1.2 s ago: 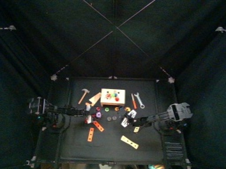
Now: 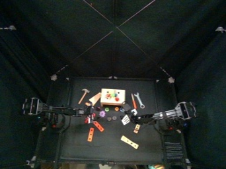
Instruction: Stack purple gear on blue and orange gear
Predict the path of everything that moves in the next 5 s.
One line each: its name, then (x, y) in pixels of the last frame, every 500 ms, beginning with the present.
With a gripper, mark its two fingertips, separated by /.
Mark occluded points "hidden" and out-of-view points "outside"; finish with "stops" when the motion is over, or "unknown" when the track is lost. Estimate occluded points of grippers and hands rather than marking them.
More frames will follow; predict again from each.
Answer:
purple gear: (102, 114) (107, 115) (111, 114) (113, 113) (114, 113) (119, 113) (125, 113) (128, 112) (127, 110) stops
left gripper: (102, 111)/(102, 117) (107, 112)/(107, 117) (111, 112)/(111, 117) (112, 110)/(112, 117) (113, 107)/(112, 119) (108, 107)/(107, 118) (103, 106)/(102, 118) (99, 106)/(99, 117) (97, 106)/(97, 117) stops
right gripper: (120, 117)/(124, 110) (115, 117)/(117, 109) (113, 116)/(115, 109) (113, 116)/(115, 110) (113, 115)/(114, 110) (118, 115)/(120, 110) (123, 115)/(125, 110) (126, 114)/(128, 109) (126, 113)/(127, 108) stops

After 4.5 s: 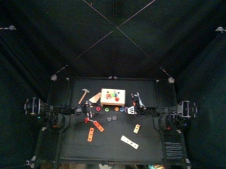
purple gear: (127, 110) (127, 110) (127, 110) (125, 111) (123, 112) (122, 114) stops
right gripper: (126, 112)/(127, 108) (126, 112)/(127, 108) (126, 112)/(127, 107) (126, 113)/(127, 106) (124, 114)/(126, 106) (121, 116)/(125, 108) (120, 116)/(126, 110) (119, 116)/(125, 110) (119, 115)/(124, 111) (119, 116)/(123, 112) (120, 116)/(123, 113)

